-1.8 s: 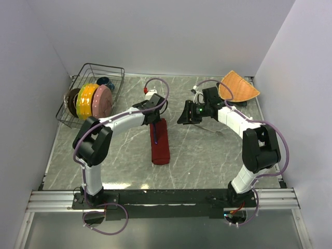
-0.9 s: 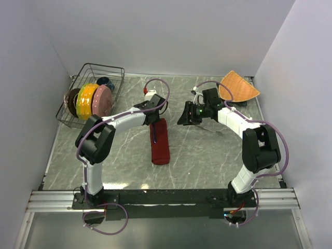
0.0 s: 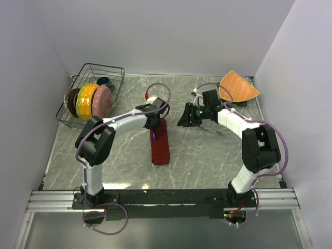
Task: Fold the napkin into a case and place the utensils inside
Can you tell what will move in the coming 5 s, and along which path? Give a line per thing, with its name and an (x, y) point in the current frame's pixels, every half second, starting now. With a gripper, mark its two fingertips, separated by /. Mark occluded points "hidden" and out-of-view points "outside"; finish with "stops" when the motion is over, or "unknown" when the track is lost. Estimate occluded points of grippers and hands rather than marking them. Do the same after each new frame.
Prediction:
silver fork: (205, 128) (205, 128) (205, 128) (205, 128) (205, 128) (205, 128) (205, 129) (195, 130) hidden hidden hidden
robot's left gripper: (154, 126)/(154, 126) (154, 131)/(155, 131) (154, 137)/(154, 137) (154, 139)/(155, 139) (150, 123)/(160, 123) (141, 90)/(152, 92) (147, 99)/(156, 104) (155, 102)/(159, 113) (180, 141)/(177, 149) (179, 149)/(177, 155) (180, 150)/(178, 154)
robot's right gripper: (178, 124)/(183, 125) (178, 124)/(183, 125) (178, 125)/(184, 126) (179, 125)/(184, 125) (192, 115)/(199, 115) (207, 129)/(213, 126) (219, 141)/(224, 137) (217, 138)/(217, 138) (188, 152)/(188, 152) (184, 158)/(184, 158) (184, 159)/(184, 159)

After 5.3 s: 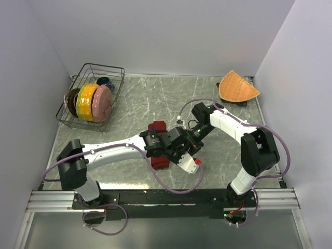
silver fork: hidden hidden (157, 114) (157, 119) (158, 124) (158, 128) (159, 133) hidden hidden hidden (160, 138)
robot's left gripper: (179, 152)/(179, 152) (170, 131)/(170, 131) (158, 95)/(158, 95) (154, 100)/(154, 100) (156, 109)/(156, 109) (158, 118)/(158, 118) (158, 126)/(158, 126) (160, 131)/(160, 131) (161, 136)/(161, 136) (156, 130)/(163, 128) (126, 66)/(145, 67)
robot's right gripper: (184, 159)/(184, 159) (191, 126)/(202, 127) (195, 125)/(206, 128) (195, 127)/(206, 130) (195, 127)/(206, 130) (195, 128)/(206, 131) (195, 128)/(206, 131) (195, 128)/(206, 131) (195, 129)/(206, 131) (195, 128)/(206, 131) (199, 103)/(212, 102)

